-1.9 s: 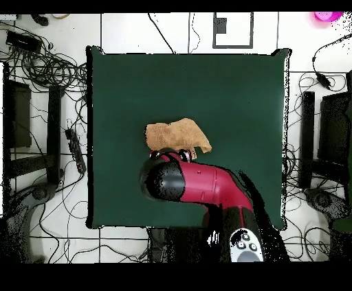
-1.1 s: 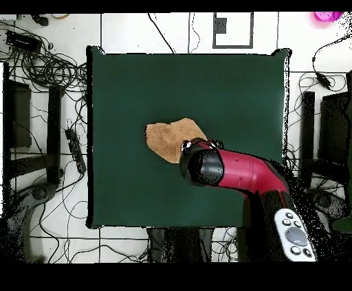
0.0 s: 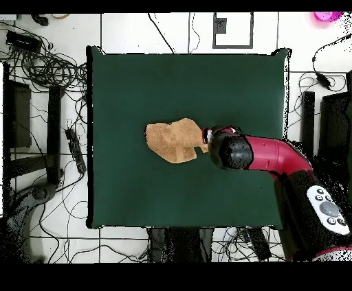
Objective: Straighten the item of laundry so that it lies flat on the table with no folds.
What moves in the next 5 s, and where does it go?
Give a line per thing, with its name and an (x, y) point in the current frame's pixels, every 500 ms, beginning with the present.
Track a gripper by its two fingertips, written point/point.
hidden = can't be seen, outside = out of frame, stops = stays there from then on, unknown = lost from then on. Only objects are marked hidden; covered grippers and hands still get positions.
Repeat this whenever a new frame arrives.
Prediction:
gripper: (211, 129)/(223, 128) (208, 130)/(219, 129) (201, 136)/(212, 135) (197, 139)/(208, 138) (192, 138)/(202, 136) (190, 138)/(200, 136) (194, 139)/(204, 137) (199, 141)/(209, 139) (198, 138)/(208, 136) stops

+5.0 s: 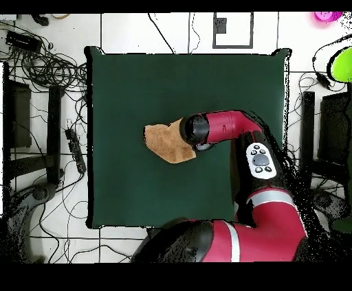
tan towel: (176, 140) (178, 141) (179, 141) (182, 140) (182, 140) (185, 140) (191, 140) (200, 139) (215, 136) (226, 136) (227, 136)
gripper: (199, 138)/(209, 135) (202, 139)/(212, 136) (203, 139)/(213, 136) (209, 139)/(209, 139) (209, 139)/(209, 139) (212, 141)/(212, 141) (222, 147)/(222, 147) (230, 138)/(230, 138) (243, 135)/(243, 135) (263, 134)/(263, 134) (280, 124)/(280, 124)

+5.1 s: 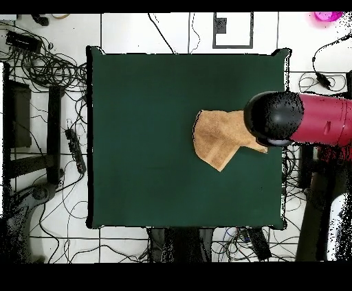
gripper: (281, 120)/(281, 120) (274, 109)/(274, 109) (257, 100)/(257, 100) (244, 108)/(244, 108) (234, 111)/(234, 111) (229, 118)/(229, 118) (221, 126)/(221, 126) (213, 134)/(213, 134) (208, 144)/(208, 144) (211, 151)/(211, 151) (218, 153)/(218, 153)

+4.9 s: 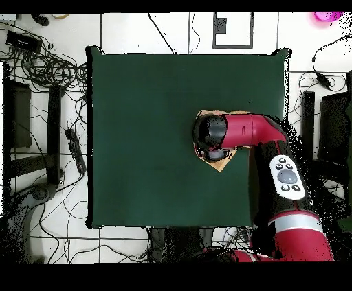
gripper: (215, 153)/(215, 153) (219, 150)/(219, 150) (215, 150)/(215, 150) (212, 156)/(212, 156) (213, 159)/(213, 159) (214, 158)/(214, 158) (214, 158)/(214, 158) (214, 158)/(214, 158) (214, 158)/(214, 158) (214, 158)/(214, 158) (218, 160)/(218, 160)

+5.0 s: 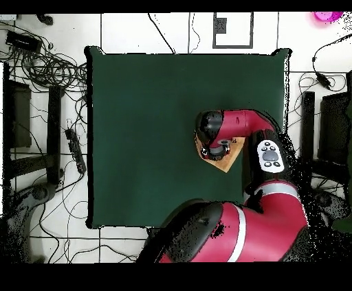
tan towel: (228, 137) (234, 143) (237, 148) stops
gripper: (218, 160)/(218, 160) (236, 171)/(236, 171) (245, 178)/(245, 178) (252, 189)/(252, 189) (266, 198)/(266, 198) (267, 194)/(267, 194) (264, 175)/(264, 175) (252, 162)/(252, 162) (244, 159)/(244, 159) (234, 166)/(234, 166) (233, 170)/(233, 170)

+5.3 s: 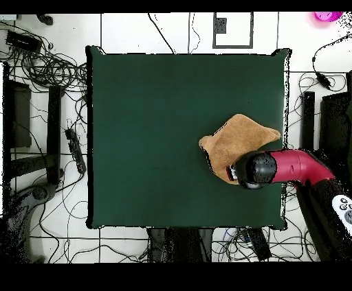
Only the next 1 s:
gripper: (237, 172)/(237, 172) (246, 173)/(246, 173) (252, 166)/(252, 166)

